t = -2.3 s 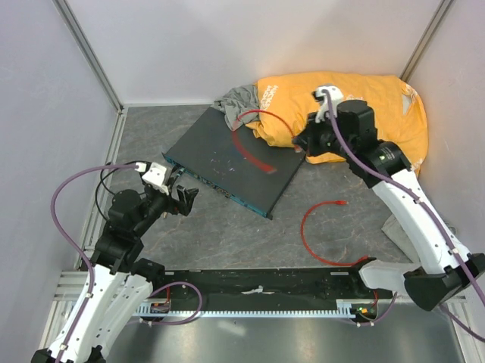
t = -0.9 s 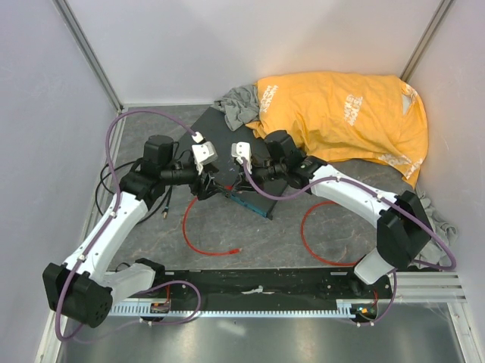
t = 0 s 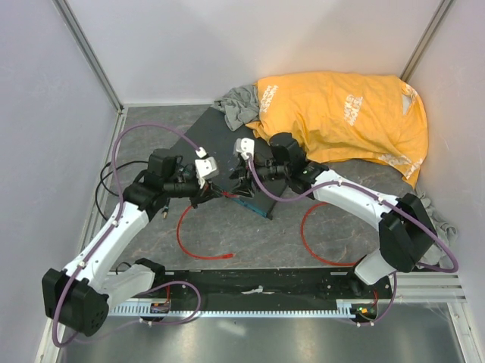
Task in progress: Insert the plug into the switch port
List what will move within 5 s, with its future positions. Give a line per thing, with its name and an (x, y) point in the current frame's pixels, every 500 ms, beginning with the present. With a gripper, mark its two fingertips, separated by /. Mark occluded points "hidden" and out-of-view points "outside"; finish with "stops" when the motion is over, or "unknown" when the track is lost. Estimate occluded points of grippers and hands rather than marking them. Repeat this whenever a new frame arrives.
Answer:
red ethernet cable: (181, 244) (192, 244) (198, 234) (203, 233) (207, 233) (212, 234) (214, 238) (213, 239) (212, 240) (197, 235) (188, 231)
robot's left gripper: (222, 194)/(222, 194) (215, 186)/(215, 186) (212, 178)/(212, 178) (212, 176)/(212, 176) (211, 175)/(215, 178) (210, 171)/(219, 182) (213, 179)/(216, 184) (214, 180)/(215, 182) (213, 181)/(214, 182) (186, 176)/(186, 176) (169, 171)/(170, 171)
robot's right gripper: (229, 191)/(231, 177) (236, 154)/(239, 153) (225, 160)/(226, 165) (223, 163)/(224, 167) (224, 165)/(224, 165) (222, 171)/(222, 171) (219, 173)/(219, 173) (218, 175)/(218, 175) (217, 171)/(221, 172) (246, 139)/(263, 137) (251, 145)/(267, 139)

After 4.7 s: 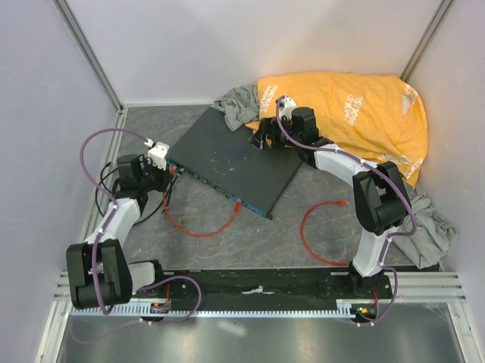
red ethernet cable: (190, 233) (187, 229) (183, 225) (182, 223) stops
robot's left gripper: (172, 175)/(172, 175) (167, 165)/(168, 165) (169, 170)/(170, 171) (168, 168)/(169, 168) (170, 169)/(170, 169) (170, 167)/(171, 168) (170, 167)/(171, 168) (171, 167)/(172, 168) (172, 167)/(172, 167) (173, 164)/(174, 164) (167, 160)/(177, 165)
robot's right gripper: (250, 141)/(267, 137) (249, 145)/(265, 139) (248, 147)/(264, 141) (249, 146)/(264, 141) (249, 146)/(264, 140) (248, 146)/(264, 140) (248, 147)/(263, 141) (248, 150)/(263, 144) (248, 152)/(263, 146) stops

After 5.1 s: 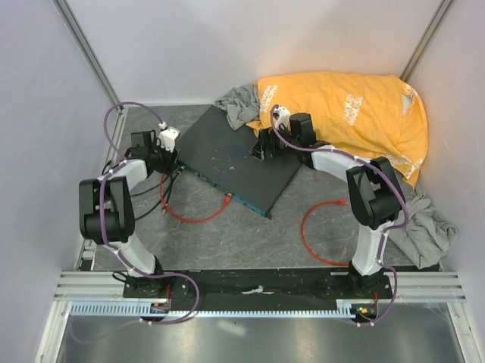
red ethernet cable: (302, 236) (302, 236) (302, 236) (302, 237) (314, 241) (320, 249) (313, 252) (305, 251) (289, 249) (270, 240) (271, 241)
robot's left gripper: (165, 161)/(176, 166) (151, 145)/(172, 150) (165, 170)/(190, 183) (166, 171)/(190, 184) (176, 172)/(198, 187) (220, 184)/(236, 198) (269, 188)/(288, 200) (276, 198)/(291, 207) (275, 201)/(275, 201) (246, 189)/(246, 189) (249, 190)/(249, 190)
robot's right gripper: (251, 153)/(267, 147) (281, 144)/(304, 145) (333, 187)/(354, 199) (340, 200)/(351, 208) (346, 202)/(346, 202) (324, 191)/(324, 191) (293, 186)/(293, 186) (291, 184)/(291, 184) (279, 175)/(286, 178) (256, 155)/(263, 158) (247, 159)/(249, 160)

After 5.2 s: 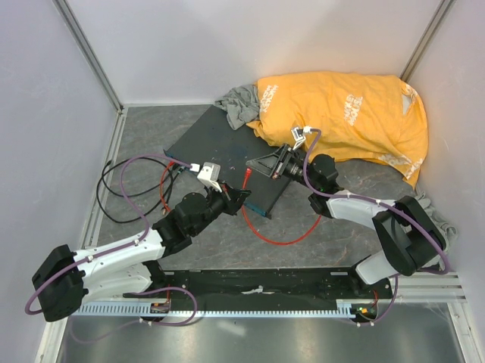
red ethernet cable: (273, 242) (271, 242) (268, 251) (266, 251) (259, 250) (229, 237) (220, 222) (222, 209) stops
robot's left gripper: (250, 190)/(250, 190) (241, 189)/(252, 192) (240, 174)/(251, 180) (242, 178)/(251, 184) (248, 183)/(248, 183) (216, 173)/(216, 173) (178, 176)/(178, 176) stops
robot's right gripper: (247, 163)/(248, 163) (248, 165)/(248, 165) (246, 172)/(246, 172) (247, 172)/(247, 172) (246, 173)/(246, 173) (238, 146)/(253, 147) (249, 133)/(266, 130) (247, 143)/(264, 138) (247, 147)/(263, 142) stops

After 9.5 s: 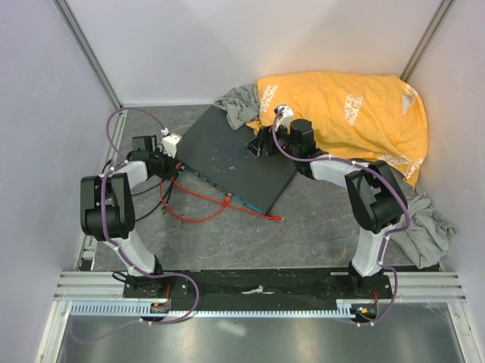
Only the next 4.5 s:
robot's left gripper: (177, 172)/(177, 172) (177, 171)/(177, 171) (177, 171)/(177, 171) (178, 171)/(178, 171) (178, 170)/(178, 170) (180, 168)/(180, 168) (178, 166)/(180, 168) (166, 161)/(176, 166) (131, 148)/(160, 151) (100, 193)/(132, 190)
robot's right gripper: (247, 146)/(262, 140) (247, 146)/(262, 141) (246, 145)/(262, 140) (246, 148)/(261, 143) (246, 153)/(262, 148) (246, 153)/(261, 148) (246, 155)/(262, 149) (255, 142)/(273, 136) (289, 132)/(314, 130) (337, 147)/(364, 152)

